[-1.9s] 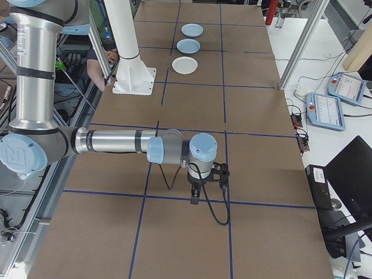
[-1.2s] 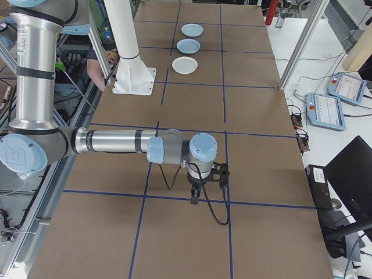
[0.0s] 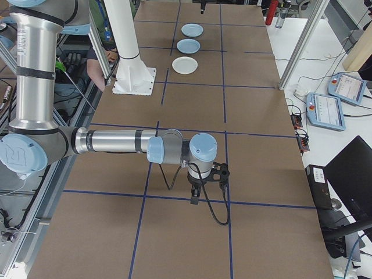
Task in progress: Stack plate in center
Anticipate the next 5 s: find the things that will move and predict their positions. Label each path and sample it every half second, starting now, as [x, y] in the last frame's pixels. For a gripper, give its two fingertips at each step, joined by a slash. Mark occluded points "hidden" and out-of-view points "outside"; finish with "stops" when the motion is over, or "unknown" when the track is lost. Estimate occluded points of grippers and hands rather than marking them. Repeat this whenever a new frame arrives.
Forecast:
light blue plate: [192, 30] [192, 30] [191, 30] [191, 31] [192, 31] [195, 30] [198, 30] [196, 34] [193, 38] [190, 43] [189, 44]
left gripper: [202, 14]/[203, 12] [197, 24]/[197, 21] [195, 25]/[195, 23] [193, 26]/[193, 25] [193, 27]/[193, 25] [195, 26]/[195, 25] [197, 26]/[197, 25] [195, 30]/[195, 28] [193, 34]/[193, 33] [190, 38]/[190, 37] [190, 40]/[190, 38]

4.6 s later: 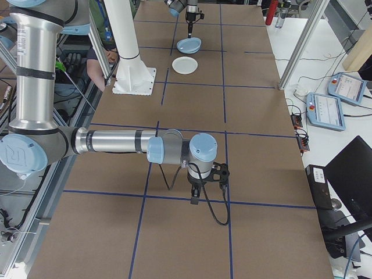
cream white plate: [185, 65] [185, 65] [185, 65] [185, 65] [185, 65] [185, 65] [184, 62] [183, 58] [182, 54] [182, 44] [185, 42]
left gripper: [189, 39]/[189, 38] [190, 40]/[190, 39] [191, 42]/[191, 39] [187, 50]/[185, 48] [183, 55]/[182, 53] [180, 59]/[179, 58] [180, 56]/[179, 55] [180, 52]/[179, 50] [180, 47]/[180, 46] [182, 37]/[182, 36] [184, 35]/[184, 34]

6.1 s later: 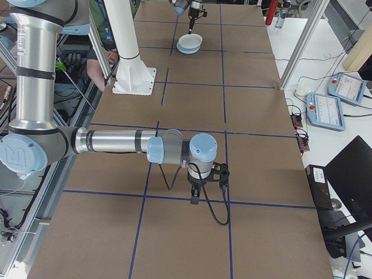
left gripper: [189, 34]/[189, 33] [191, 32]/[191, 31] [192, 30]/[193, 28] [194, 28]/[195, 25] [199, 24]/[199, 21] outside outside outside outside outside outside

